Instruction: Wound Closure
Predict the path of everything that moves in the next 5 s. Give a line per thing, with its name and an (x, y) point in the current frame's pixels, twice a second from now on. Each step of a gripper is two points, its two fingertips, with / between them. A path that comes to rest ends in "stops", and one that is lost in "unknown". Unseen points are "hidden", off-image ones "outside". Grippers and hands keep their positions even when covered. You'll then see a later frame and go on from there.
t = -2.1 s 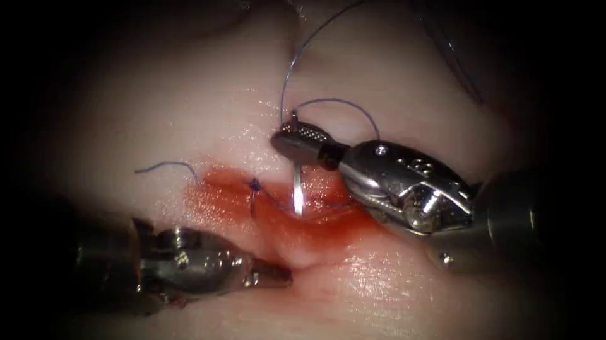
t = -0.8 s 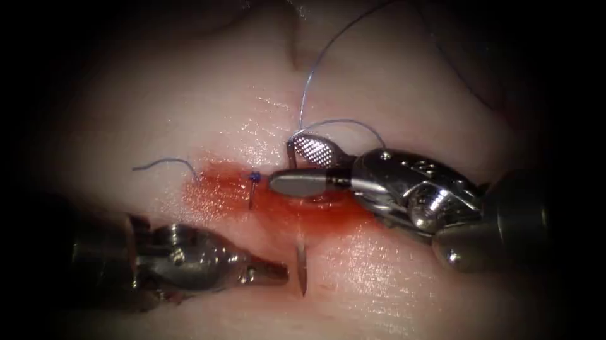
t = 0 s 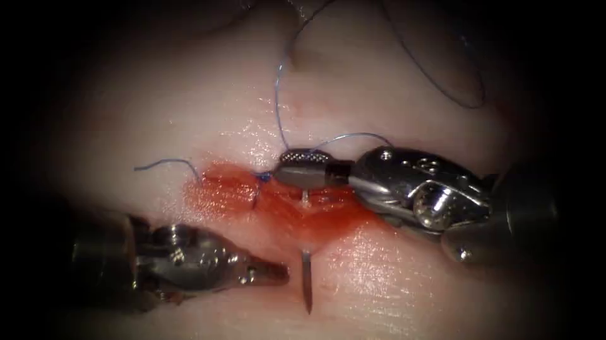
curved suture needle: (306, 231) (304, 225) (303, 219) (304, 212) (306, 235) (310, 298) (310, 321) hidden (283, 320) (246, 302) (222, 294)
blue suture thread: (360, 87) (360, 90) (360, 93) (361, 94) (360, 97) (356, 106) (327, 115) (321, 119) (376, 133) (391, 163) (395, 155)
left gripper: (288, 269)/(288, 280) (289, 261)/(288, 285) (307, 248)/(305, 290) (330, 238)/(327, 281) (330, 269)/(329, 291) (335, 313)/(334, 334) outside outside outside outside outside
right gripper: (281, 154)/(275, 173) (324, 142)/(308, 178) (358, 169)/(340, 219) (367, 230)/(355, 287) (360, 245)/(347, 304) (354, 251)/(342, 310) (340, 244)/(332, 298) (315, 224)/(310, 255) (294, 216)/(288, 238) (297, 203)/(285, 249) (306, 180)/(291, 238)

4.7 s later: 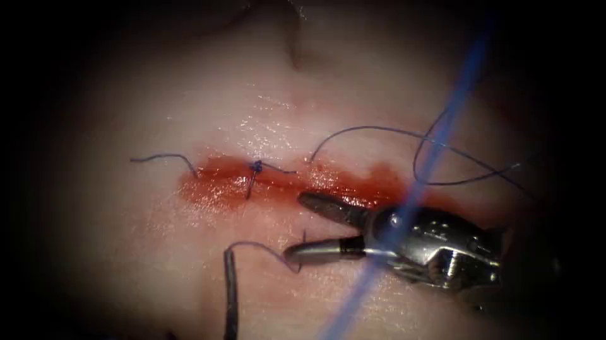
curved suture needle: (231, 295) (217, 293) (209, 288) (213, 286) (216, 283) (197, 266) (107, 202) (90, 187) (74, 173) (98, 164) (104, 168)
blue suture thread: (398, 175) (393, 143) (394, 154) (377, 150) (359, 147) (340, 144) (319, 146) (321, 136) (322, 127) (319, 156) (317, 154)
left gripper: outside outside outside outside outside (186, 321)/(185, 330) (87, 258)/(82, 286) (70, 238)/(65, 263) (53, 219)/(49, 241) (80, 209)/(80, 232) (90, 207)/(89, 229)
right gripper: (298, 197)/(284, 254) (312, 169)/(295, 228) (338, 186)/(324, 247) (320, 241)/(311, 281) (303, 296)/(299, 314) (285, 327)/(284, 328) (272, 273)/(270, 280) (290, 257)/(287, 267) (308, 241)/(304, 255) (317, 328)/(316, 337) outside

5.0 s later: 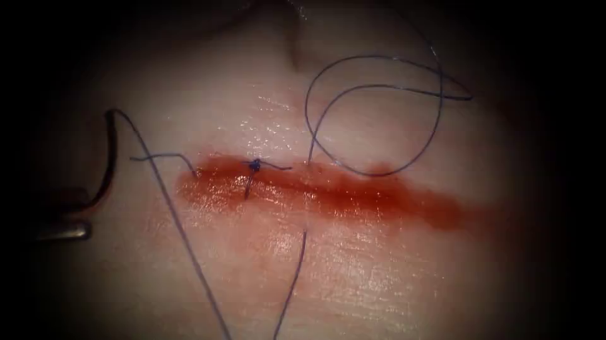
curved suture needle: (104, 168) (64, 134) (62, 132) (64, 135) (69, 141) stops
blue suture thread: (317, 154) (320, 147) (326, 136) (335, 130) (326, 151) (291, 155) (268, 151) (271, 146) (279, 130) (261, 117) (270, 119)
left gripper: (90, 207)/(89, 229) (41, 179)/(39, 200) (38, 176)/(36, 197) (41, 178)/(39, 199) (47, 180)/(45, 201) stops
right gripper: outside (345, 267)/(327, 339) (309, 238)/(296, 283) (280, 248)/(277, 261) outside (348, 336)/(347, 339) (346, 249)/(337, 316) (300, 255)/(297, 269) (314, 263)/(312, 278) outside outside

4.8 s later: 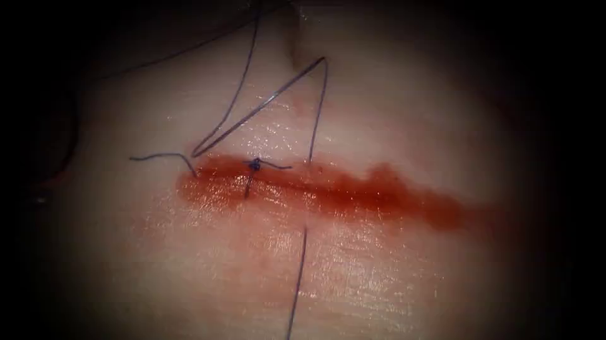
blue suture thread: (262, 121) (282, 117) (303, 112) (307, 113) (308, 115) (310, 117) (308, 122) (314, 129) (324, 137) (330, 142) (325, 134)
right gripper: outside outside (299, 261)/(297, 273) (299, 256)/(289, 291) (298, 250)/(278, 314) (314, 233)/(294, 283) (335, 291)/(329, 308) (364, 294)/(361, 304) (394, 280)/(392, 288) (409, 265)/(407, 272) (359, 249)/(357, 259)

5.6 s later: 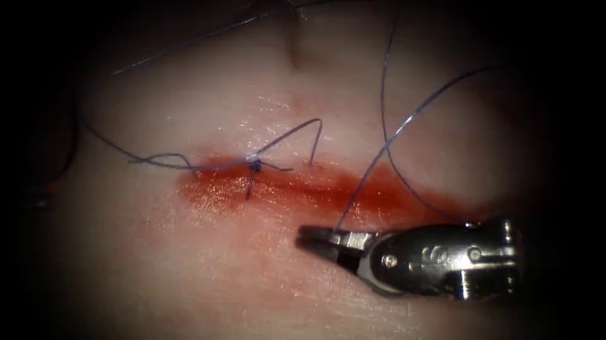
blue suture thread: (319, 125) (304, 140) (290, 156) (262, 156) (263, 132) (248, 128) (246, 118) (239, 122) (248, 142) (274, 165) (306, 191)
right gripper: (299, 229)/(296, 243) outside outside (379, 298)/(369, 339) (386, 268)/(377, 336) (342, 240)/(332, 310) (306, 237)/(300, 274) (278, 284)/(276, 299) outside outside outside

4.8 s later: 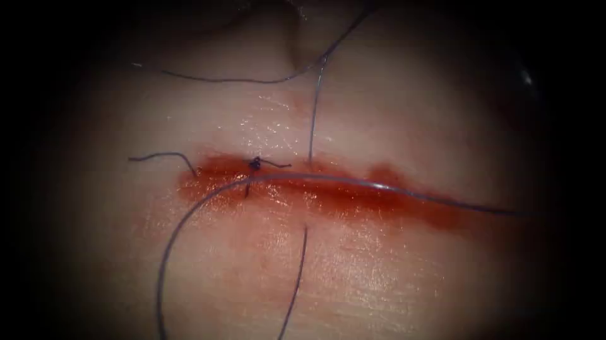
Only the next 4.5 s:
blue suture thread: (289, 178) (331, 210) (341, 212) (343, 207) (344, 202) (338, 206) (329, 212) (310, 172) stops
left gripper: outside outside outside outside (57, 285)/(57, 303) (58, 284)/(58, 302) (60, 281)/(60, 299) (66, 278)/(66, 297) stops
right gripper: outside (282, 339)/(282, 339) (284, 316)/(283, 321) (286, 288)/(285, 298) (287, 260)/(287, 275) outside outside outside outside outside

